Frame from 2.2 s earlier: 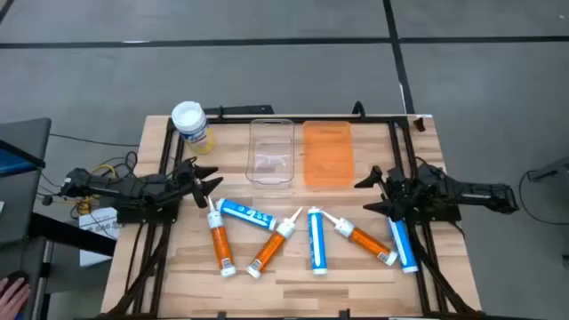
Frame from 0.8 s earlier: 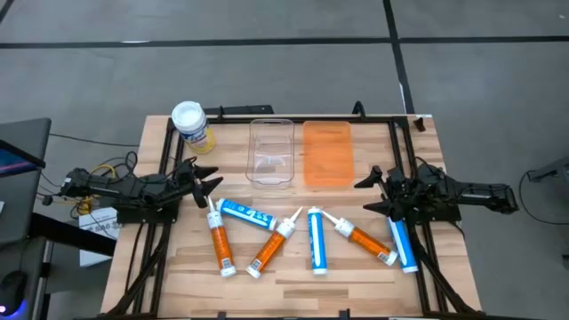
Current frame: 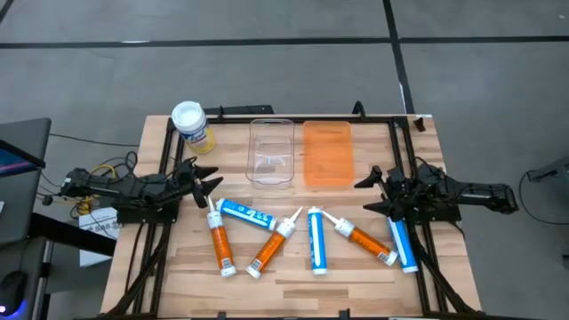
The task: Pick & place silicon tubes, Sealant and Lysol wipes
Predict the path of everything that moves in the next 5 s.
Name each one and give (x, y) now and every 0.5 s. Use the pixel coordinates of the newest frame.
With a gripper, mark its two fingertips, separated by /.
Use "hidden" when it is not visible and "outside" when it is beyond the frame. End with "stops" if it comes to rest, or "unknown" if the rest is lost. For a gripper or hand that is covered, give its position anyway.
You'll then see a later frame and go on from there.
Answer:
robot's right gripper: (362, 207)/(354, 188) (361, 205)/(353, 186) (364, 202)/(356, 181) (373, 194)/(364, 170) (357, 192)/(351, 170) (338, 190)/(339, 177) (334, 192)/(337, 180) (344, 206)/(347, 191) (358, 220)/(369, 201) (357, 229)/(366, 208) (356, 237)/(368, 218)

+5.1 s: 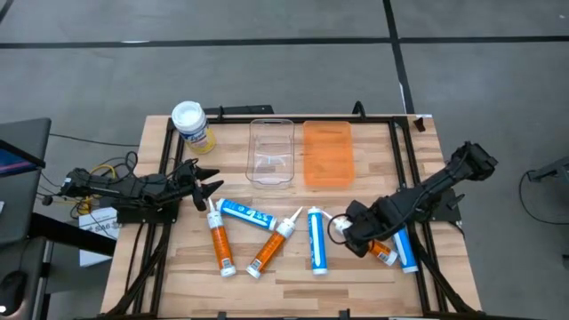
orange sealant tube with white nozzle: (363, 239) (363, 239) (363, 239) (363, 239) (363, 239) (363, 239) (363, 239) (362, 240) (361, 241) (354, 226) (345, 197)
robot's right gripper: (357, 239)/(370, 221) (365, 242)/(379, 224) (362, 244)/(373, 225) (359, 251)/(368, 230) (357, 251)/(367, 231) (361, 248)/(372, 228) (360, 249)/(371, 231) (366, 245)/(373, 233) (364, 250)/(369, 241) (357, 246)/(363, 237) (339, 205)/(349, 200)

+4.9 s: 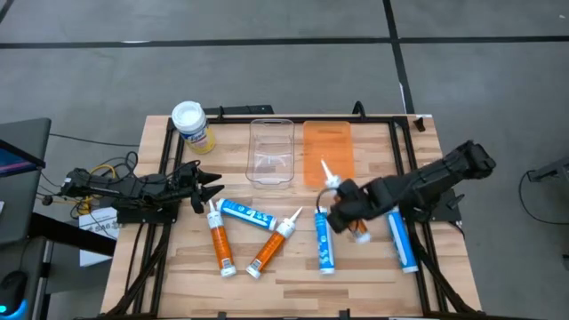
orange sealant tube with white nozzle: (346, 205) (344, 165) (342, 142) (340, 140) (339, 141) (342, 142) (343, 143) (343, 147) stops
blue silicone tube: (325, 240) (330, 240) (335, 240) (338, 239) (341, 239) (344, 239) stops
robot's right gripper: (342, 213)/(351, 207) (338, 174)/(349, 172) (335, 150)/(345, 149) (334, 149)/(345, 147) (334, 150)/(344, 149) (339, 149)/(350, 147) (338, 149)/(350, 147) (337, 153)/(349, 150) (337, 146)/(349, 142) (325, 158)/(336, 150) (329, 181)/(338, 173)

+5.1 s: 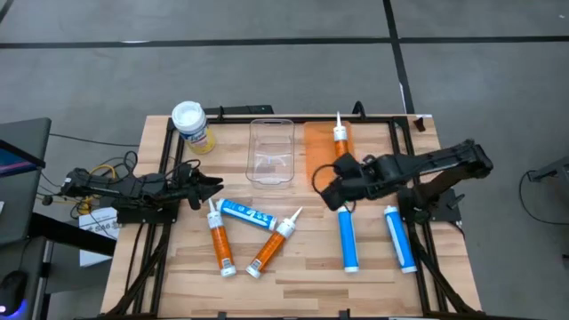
orange sealant tube with white nozzle: (220, 240) (220, 240) (220, 240) (220, 240) (220, 240) (220, 240) (220, 240) (220, 240) (220, 239) (217, 240) (233, 223)
blue silicone tube: (246, 214) (246, 214) (246, 214) (246, 214) (246, 214) (246, 214) (246, 214) (248, 213) (250, 212) (254, 207) (257, 200)
robot's left gripper: (223, 180)/(224, 186) (218, 174)/(215, 183) (226, 193)/(230, 200) (211, 213)/(221, 217) (205, 227)/(218, 231) (211, 239)/(226, 242) (212, 233)/(231, 234) (212, 240)/(231, 240) (213, 247)/(232, 247) (213, 250)/(224, 249) (224, 231)/(235, 232)
robot's right gripper: (334, 182)/(343, 175) (356, 182)/(359, 180) (359, 188)/(361, 187) (359, 188)/(360, 187) (358, 188)/(360, 187) (358, 189)/(360, 187) (358, 190)/(360, 187) (357, 190)/(359, 188) stops

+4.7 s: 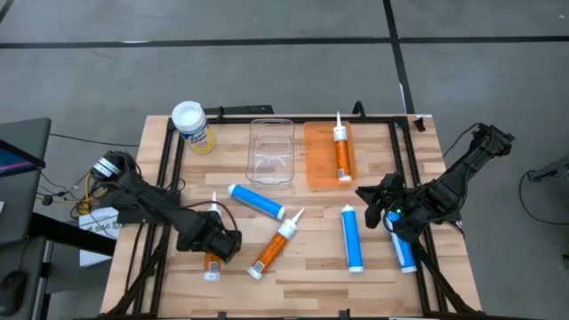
orange sealant tube with white nozzle: (213, 241) (245, 211) (277, 181) (294, 183) (302, 177) (306, 174) (307, 174) (308, 174) (309, 165) (315, 148) (324, 143)
robot's left gripper: (206, 247)/(218, 247) (243, 216)/(254, 219) (284, 187)/(292, 196) (301, 187)/(308, 198) (307, 180)/(314, 191) (312, 177)/(319, 188) (311, 177)/(318, 188) (310, 176)/(318, 188) (301, 170)/(310, 184) (297, 170)/(306, 184) (273, 176)/(284, 187)
robot's right gripper: (356, 191)/(358, 188) (347, 194)/(348, 191) (333, 193)/(334, 189) (326, 188)/(327, 182) (321, 184)/(321, 164) (309, 182)/(308, 162) (299, 185)/(296, 166) (299, 179)/(297, 167) (305, 162)/(306, 151) (305, 151)/(309, 141) (318, 140)/(324, 134)

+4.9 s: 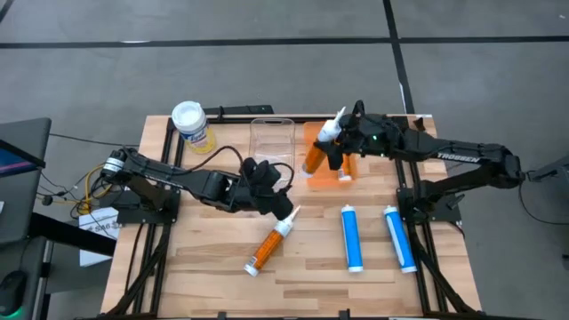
orange sealant tube with white nozzle: (322, 145) (331, 133) (332, 138) (334, 142) (336, 149) stops
robot's left gripper: (281, 175)/(291, 187) (248, 181)/(259, 190) (242, 188)/(254, 196) (242, 188)/(254, 196) (242, 185)/(254, 194) (242, 189)/(254, 198) (242, 190)/(253, 200) (242, 191)/(254, 200) (256, 204)/(266, 215) (267, 219)/(276, 230) (266, 236)/(275, 247)
robot's right gripper: (314, 142)/(320, 136) (322, 132)/(329, 127) (321, 133)/(329, 129) (324, 137)/(333, 134) (328, 146)/(337, 143) (328, 146)/(339, 142) (329, 145)/(341, 140) (332, 145)/(344, 139) (335, 143)/(342, 130) (358, 173)/(358, 156) (371, 188)/(367, 174)

